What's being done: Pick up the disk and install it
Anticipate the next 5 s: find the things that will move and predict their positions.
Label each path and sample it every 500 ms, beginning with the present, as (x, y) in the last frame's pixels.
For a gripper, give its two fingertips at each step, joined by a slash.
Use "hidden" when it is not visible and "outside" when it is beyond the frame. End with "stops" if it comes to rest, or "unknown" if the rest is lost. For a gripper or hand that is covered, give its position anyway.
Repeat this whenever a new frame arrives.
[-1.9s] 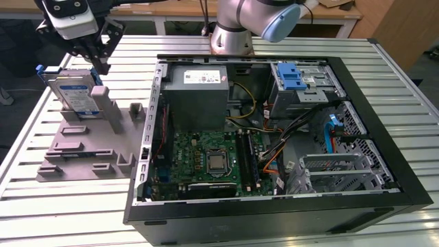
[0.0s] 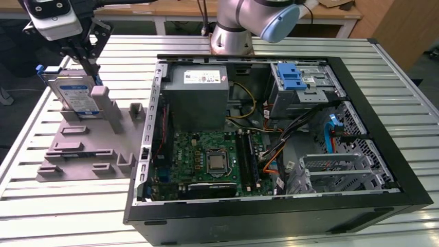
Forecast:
black robot gripper: (94, 75)/(97, 75) (91, 78)/(94, 77) (90, 76)/(94, 75) (91, 74)/(94, 73) (91, 74)/(94, 73) (91, 74)/(94, 73) (91, 71)/(94, 70) (91, 70)/(94, 69) (91, 69)/(94, 69) (91, 67)/(95, 66) (92, 64)/(95, 64)

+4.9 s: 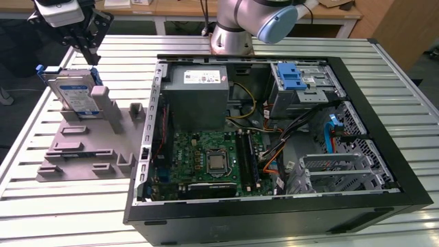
black robot gripper: (92, 64)/(95, 64) (92, 64)/(95, 64) (91, 64)/(94, 64) (89, 64)/(92, 64) (85, 63)/(88, 63) (84, 63)/(87, 63) (84, 63)/(87, 63) (82, 63)/(85, 63) (80, 62)/(83, 62) (77, 62)/(80, 62) (75, 62)/(79, 62)

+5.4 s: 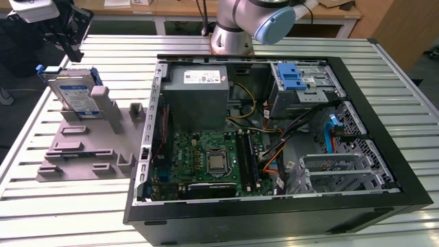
black robot gripper: (75, 62)/(78, 62) (74, 61)/(77, 61) (72, 61)/(75, 61) (64, 60)/(67, 60) (56, 59)/(59, 59) (49, 58)/(52, 58) (46, 57)/(49, 57) stops

